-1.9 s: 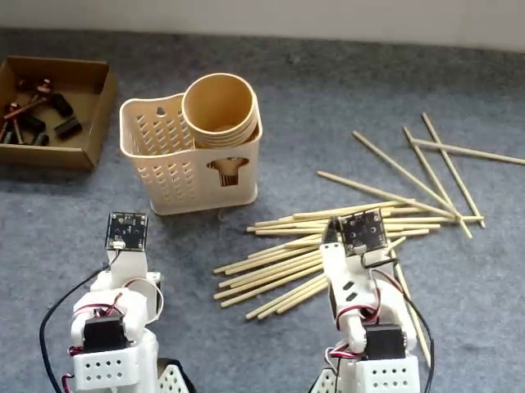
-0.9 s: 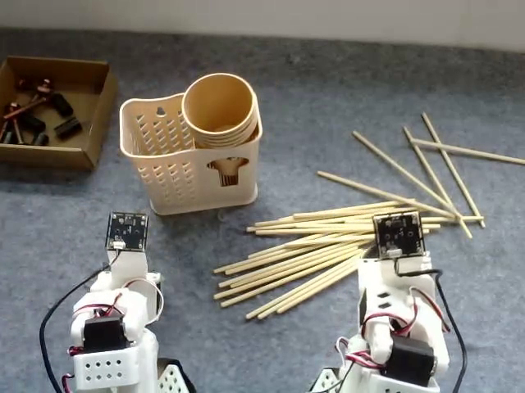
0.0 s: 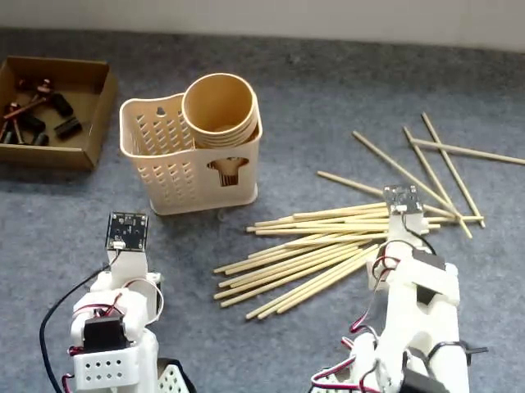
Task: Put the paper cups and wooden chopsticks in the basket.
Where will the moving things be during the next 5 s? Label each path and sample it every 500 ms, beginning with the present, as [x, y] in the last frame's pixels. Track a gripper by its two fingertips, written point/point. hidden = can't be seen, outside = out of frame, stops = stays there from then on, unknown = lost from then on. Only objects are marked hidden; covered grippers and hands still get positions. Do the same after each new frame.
wooden chopstick: hidden hidden [420, 296] [458, 318] [486, 337] [447, 271] [409, 205] [372, 172] [335, 138] [281, 72] [180, 57]
right gripper: [384, 270]/[407, 269] [390, 270]/[413, 266] [408, 277]/[418, 273] [446, 296]/[454, 294] [474, 307]/[482, 305] [439, 249]/[447, 248] [404, 191]/[413, 191] [364, 162]/[380, 162] [325, 133]/[346, 133] [272, 58]/[292, 58] [168, 30]/[183, 29]

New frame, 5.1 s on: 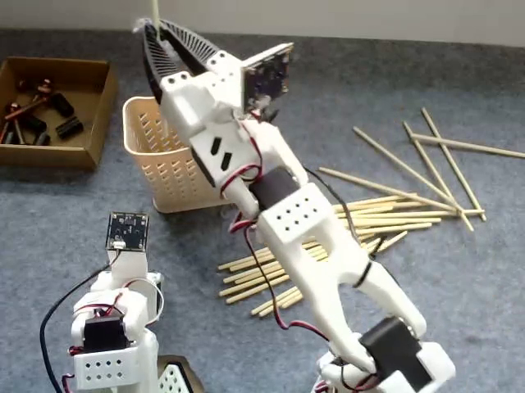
wooden chopstick: [160, 54] [145, 77] [149, 108] [150, 135] stops
left gripper: [136, 288]/[143, 288] [136, 288]/[143, 288] [136, 288]/[143, 288] [136, 288]/[143, 288] [136, 288]/[143, 288] [136, 288]/[143, 288] [136, 288]/[143, 288] [136, 288]/[143, 288] [135, 280]/[142, 280] [135, 270]/[141, 270] [135, 267]/[141, 268]
right gripper: [148, 25]/[161, 23] [129, 59]/[141, 53] [140, 86]/[154, 77] [150, 89]/[167, 77] [179, 109]/[197, 96] [223, 180]/[240, 165] [281, 225]/[299, 215] [320, 237]/[339, 233] [330, 243]/[349, 240] [337, 243]/[355, 241] [358, 226]/[376, 227]

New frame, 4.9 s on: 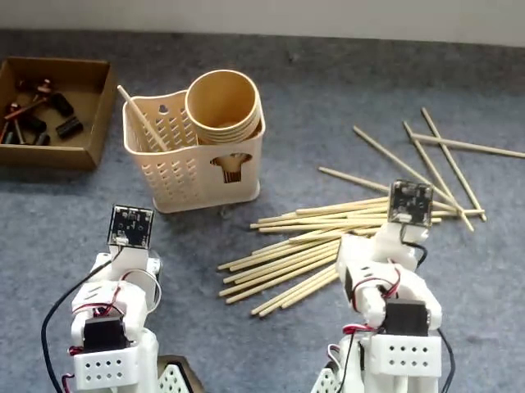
wooden chopstick: [454, 164] [454, 164] [454, 164] [454, 164] [454, 164] [454, 164] [452, 165] [451, 166] [440, 178] [418, 186] [412, 166]
wooden chopstick: [438, 176] [438, 176] [438, 176] [438, 176] [437, 176] [436, 177] [433, 178] [432, 182] [427, 194] [418, 205] [415, 205]
wooden chopstick: [408, 169] [408, 169] [408, 169] [408, 169] [406, 169] [405, 170] [405, 170] [404, 171] [402, 174] [391, 178] [383, 180]
wooden chopstick: [387, 189] [387, 189] [387, 189] [387, 189] [387, 190] [386, 192] [386, 192] [385, 193] [383, 196] [379, 201] [380, 205]
wooden chopstick: [358, 207] [358, 207] [358, 207] [358, 207] [358, 207] [358, 207] [358, 207] [358, 207] [356, 204] [351, 198] [350, 196]
right gripper: [353, 233]/[371, 234] [378, 197]/[398, 196] [404, 161]/[425, 159] [430, 124]/[453, 121] [431, 138]/[459, 132] [432, 152]/[464, 142] [430, 149]/[465, 140] [427, 157]/[456, 148] [419, 169]/[438, 161] [408, 169]/[416, 166] [403, 151]/[411, 148]

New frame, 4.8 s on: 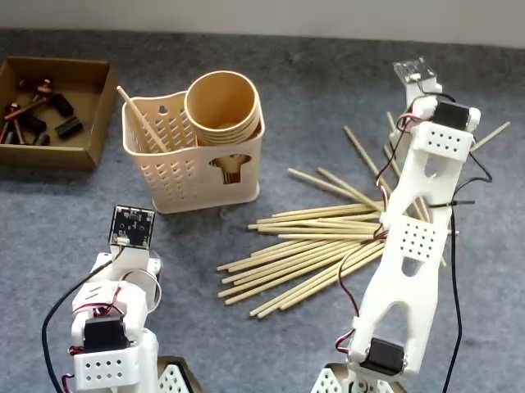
wooden chopstick: [411, 174] [413, 154] [405, 142] [353, 153] [284, 157] [207, 124] [157, 84] [137, 71] [158, 101] [150, 137] [150, 137]
wooden chopstick: [376, 206] [387, 204] [396, 202] stops
right gripper: [402, 159]/[410, 156] [405, 139]/[413, 136] [397, 124]/[405, 122] [343, 130]/[352, 127] [270, 130]/[281, 127] [189, 98]/[202, 95] [134, 42]/[146, 40] [113, 27]/[126, 23] [143, 74]/[158, 61] [159, 79]/[173, 69] [244, 153]/[250, 150]

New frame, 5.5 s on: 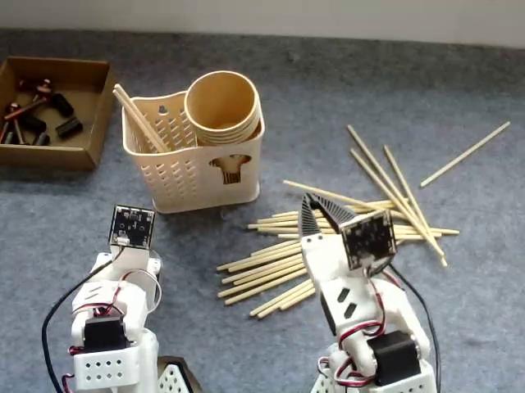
wooden chopstick: [283, 272] [283, 272] [283, 272] [283, 272] [283, 272] [283, 272] [283, 272] [281, 263] [279, 251] [277, 240] [259, 219]
left gripper: [135, 267]/[141, 268] [135, 267]/[141, 268] [135, 267]/[141, 268] [134, 260]/[140, 261] [141, 248]/[148, 251] [184, 257]/[192, 266] [226, 267]/[236, 280] [236, 268]/[245, 280] [238, 267]/[245, 276] [240, 266]/[244, 272] [223, 251]/[228, 256]
right gripper: [304, 195]/[310, 193] [335, 211]/[340, 210] [330, 243]/[336, 242] [330, 250]/[336, 249] [337, 249]/[343, 249] [346, 249]/[352, 249] [354, 250]/[360, 250] stops

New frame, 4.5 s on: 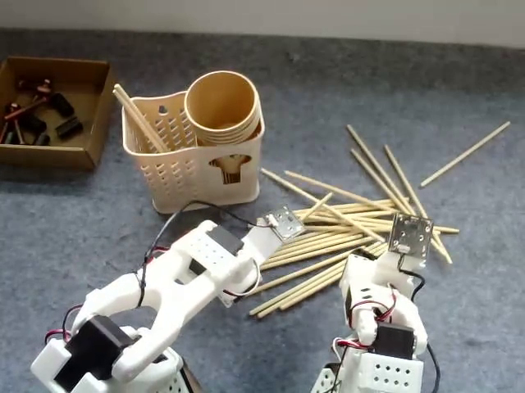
wooden chopstick: [277, 240] [259, 219] [244, 193] [207, 151] [152, 103] [143, 87] [152, 114] [154, 132] stops
left gripper: [240, 266]/[244, 272] [223, 251]/[228, 256] [211, 229]/[217, 234] [188, 185]/[196, 188] [150, 125]/[160, 124] [145, 104]/[154, 102] [149, 111]/[168, 107] [144, 117]/[162, 115] [128, 145]/[137, 144] [123, 187]/[129, 186] [131, 214]/[138, 214]

